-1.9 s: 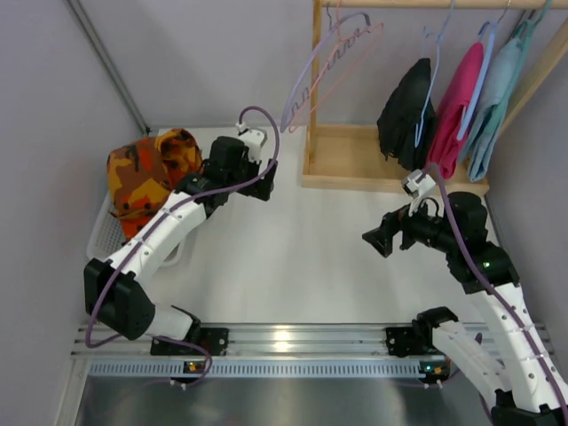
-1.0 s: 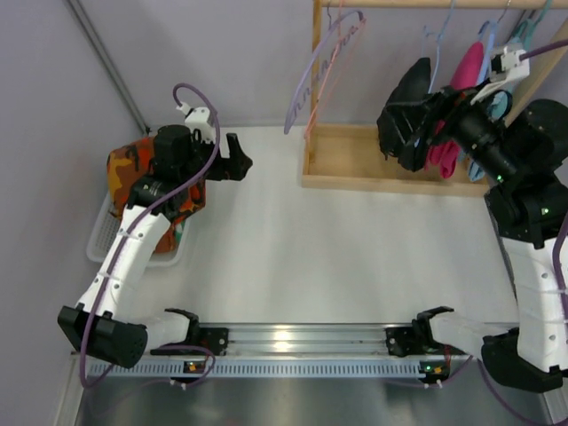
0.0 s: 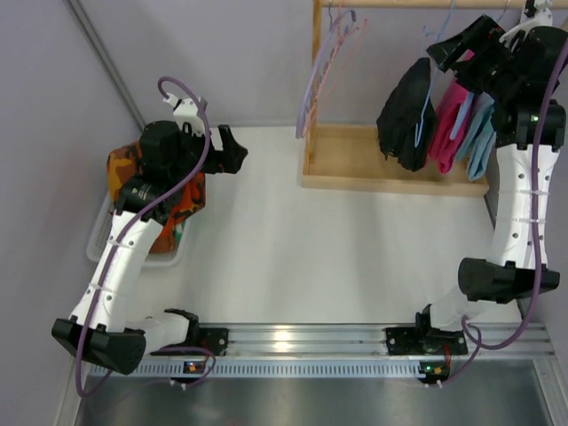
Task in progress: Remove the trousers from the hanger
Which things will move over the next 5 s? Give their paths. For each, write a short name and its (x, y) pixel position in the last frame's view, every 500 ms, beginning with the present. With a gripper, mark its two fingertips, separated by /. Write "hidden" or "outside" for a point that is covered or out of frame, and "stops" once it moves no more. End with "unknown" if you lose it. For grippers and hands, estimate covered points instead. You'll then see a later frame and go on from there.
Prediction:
black trousers: (406, 117) (407, 119) (402, 127) (394, 116) (390, 129) (379, 149) (376, 166) (372, 172) (366, 168) (363, 165) (361, 170)
thin blue wire hanger: (430, 78) (429, 79) (410, 75) (399, 69) (396, 87) (392, 116) (392, 136) (392, 143) (387, 144) (383, 147) (380, 153)
thick blue plastic hanger: (473, 80) (462, 78) (467, 79) (471, 80) (479, 77) (485, 75) (480, 77) (474, 75) (477, 77) (481, 78) (482, 79)
robot's left gripper: (214, 147)/(246, 151) (214, 147)/(246, 151) (217, 147)/(248, 152) (213, 146)/(245, 151) (212, 145)/(244, 150) (248, 165)/(273, 187) (317, 189)/(338, 220) (352, 187)/(378, 219) (345, 169)/(372, 195) (355, 169)/(372, 192) (364, 181)/(364, 181)
robot's right gripper: (432, 47)/(454, 64) (420, 52)/(436, 65) (408, 56)/(409, 57) (403, 48)/(403, 48) (398, 51)/(398, 51) (390, 96)/(390, 96) (389, 123)/(389, 123) (388, 127)/(388, 127) (386, 135)/(386, 135) (382, 141)/(382, 141) (380, 144)/(380, 144)

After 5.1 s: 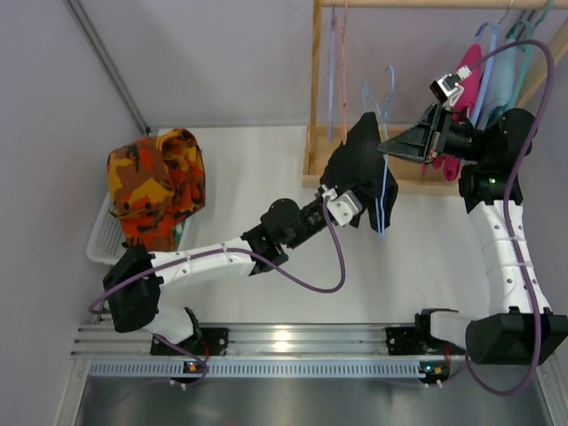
black trousers: (360, 172) (359, 179) (352, 166) (341, 145) (285, 166) (195, 159) (100, 200) (125, 217) (137, 222) stops
thin blue wire hanger: (379, 154) (373, 163) (375, 175) (376, 179) (377, 180) (376, 178) (373, 171) (376, 158) (384, 137) (392, 96) (391, 66)
pink trousers: (455, 113) (457, 110) (458, 103) (455, 96) (451, 106) (454, 102) (454, 106) (455, 102) (453, 107) (450, 111) (450, 111)
thick blue plastic hanger: (482, 80) (478, 78) (479, 78) (485, 76) (489, 77) (493, 73) (497, 75) (497, 72) (495, 74) stops
robot's left gripper: (362, 182)/(362, 182) (354, 152)/(354, 152) (349, 123)/(350, 124) (333, 111)/(334, 112) (276, 135)/(276, 136) (152, 126)/(153, 126) (61, 192)/(62, 192) (114, 196)/(115, 196) (129, 192)/(151, 188) (119, 172)/(155, 165) (123, 170)/(160, 162)
robot's right gripper: (378, 147)/(378, 147) (375, 157)/(375, 157) (384, 167)/(384, 167) (384, 178)/(384, 178) (384, 183)/(384, 183) (382, 180)/(382, 180) (377, 174)/(377, 174) (377, 163)/(377, 163) (385, 148)/(385, 148) (393, 94)/(393, 94) (391, 67)/(391, 67)

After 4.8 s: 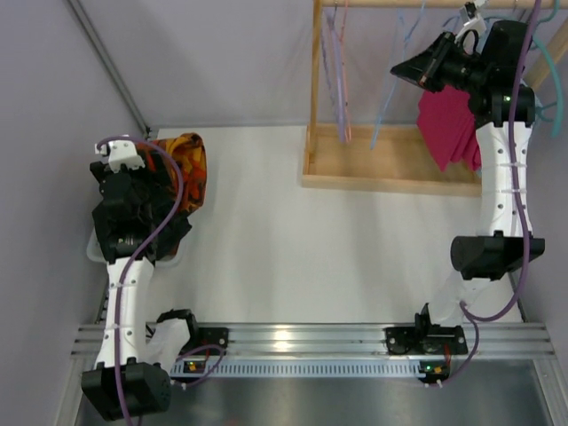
thin blue wire hanger: (392, 69) (390, 60) (382, 57) (375, 54) (373, 54) (371, 56) (370, 59) (382, 62) stops
thick blue plastic hanger: (493, 74) (493, 75) (494, 74) (495, 73) (496, 71) (495, 69) (491, 69) (490, 67) (487, 63) (490, 68) (483, 68)
robot's left gripper: (120, 167)/(157, 160) (125, 173)/(161, 165) (126, 173)/(162, 165) (126, 174)/(162, 166) (126, 176)/(162, 168) (126, 176)/(162, 167) (130, 173)/(166, 167) (148, 167)/(183, 165) (189, 155)/(223, 164) (201, 147)/(235, 161) (201, 146)/(234, 159)
robot's right gripper: (392, 70)/(392, 70) (390, 57)/(390, 57) (373, 53)/(373, 53) (371, 47)/(371, 47) (370, 50)/(371, 50) (348, 58)/(361, 62) (353, 66)/(378, 70) (401, 64)/(431, 62) (488, 52)/(517, 61) (491, 60)/(516, 75) (470, 75)/(479, 86)

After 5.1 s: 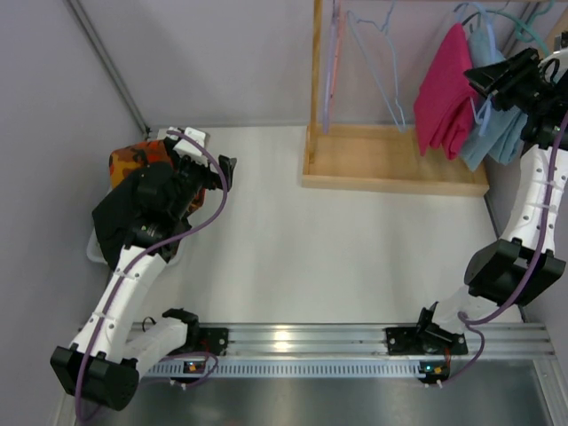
pink trousers: (446, 96) (448, 98) (443, 91) (432, 95) (421, 128) (419, 169) (411, 178) (415, 180) (415, 177) (404, 187) (405, 187)
thick blue plastic hanger: (479, 67) (475, 69) (471, 64) (464, 74) (450, 109) (440, 151) (437, 165) (437, 166) (437, 165) (430, 167) (433, 172)
robot's left gripper: (201, 146)/(235, 159) (205, 146)/(238, 160) (210, 147)/(243, 161) (217, 153)/(248, 171) (280, 172)/(302, 201) (379, 186)/(395, 217) (410, 194)/(424, 217) (410, 186)/(422, 202) (414, 183)/(421, 193) (405, 184)/(405, 184) (395, 163)/(395, 163)
robot's right gripper: (466, 72)/(470, 81) (456, 59)/(456, 60) (454, 49)/(454, 50) (447, 63)/(446, 63) (430, 117)/(430, 118) (421, 151)/(421, 151) (418, 162)/(418, 163) stops

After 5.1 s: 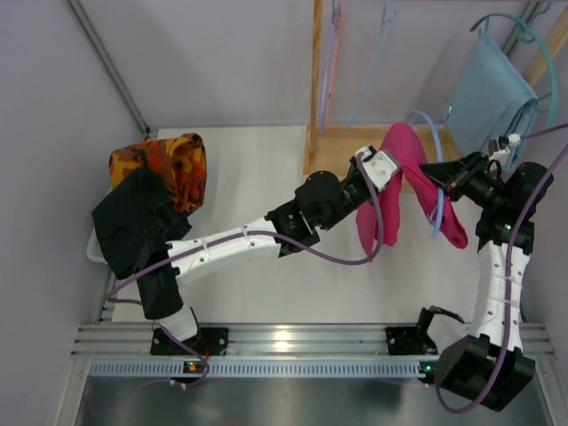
pink trousers: (406, 186) (402, 185) (365, 170) (313, 175) (258, 174) (174, 184) (130, 213) (144, 202) (149, 202) stops
thick blue plastic hanger: (433, 172) (446, 188) (457, 197) (459, 195) (462, 189) (463, 185) (462, 178) (457, 169) (455, 143) (445, 107) (431, 74)
robot's left gripper: (397, 160)/(397, 160) (402, 163)/(402, 163) (358, 103)/(358, 103) (310, 149)/(310, 149) (224, 123)/(224, 123) (121, 137)/(122, 137) (65, 192)/(66, 192) (114, 154)/(115, 154) (131, 153)/(156, 145) (132, 144)/(167, 137) (153, 147)/(187, 143)
robot's right gripper: (420, 166)/(420, 167) (437, 182)/(437, 182) (437, 196)/(438, 197) (442, 189)/(442, 190) (443, 187)/(443, 188) (443, 182)/(443, 182) (441, 175)/(441, 176) (436, 173)/(436, 173) (432, 155)/(432, 156) (422, 117)/(422, 117) (405, 74)/(405, 74)

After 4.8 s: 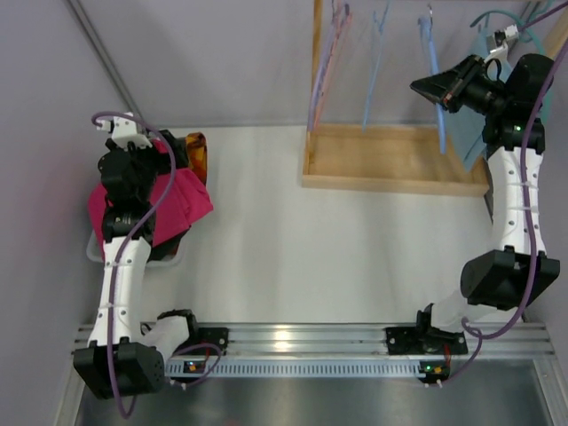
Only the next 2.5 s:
thick blue plastic hanger: (435, 82) (424, 60) (421, 55) (408, 62) (386, 60) (390, 60)
robot's left gripper: (149, 144)/(183, 140) (156, 148)/(189, 144) (170, 152)/(202, 149) (197, 173)/(227, 176) (187, 152)/(219, 155) (240, 155)/(269, 167)
robot's right gripper: (412, 84)/(412, 85) (401, 59)/(401, 59) (398, 56)/(398, 57) (389, 66)/(392, 79) (414, 88)/(429, 98) (396, 170)/(420, 167)

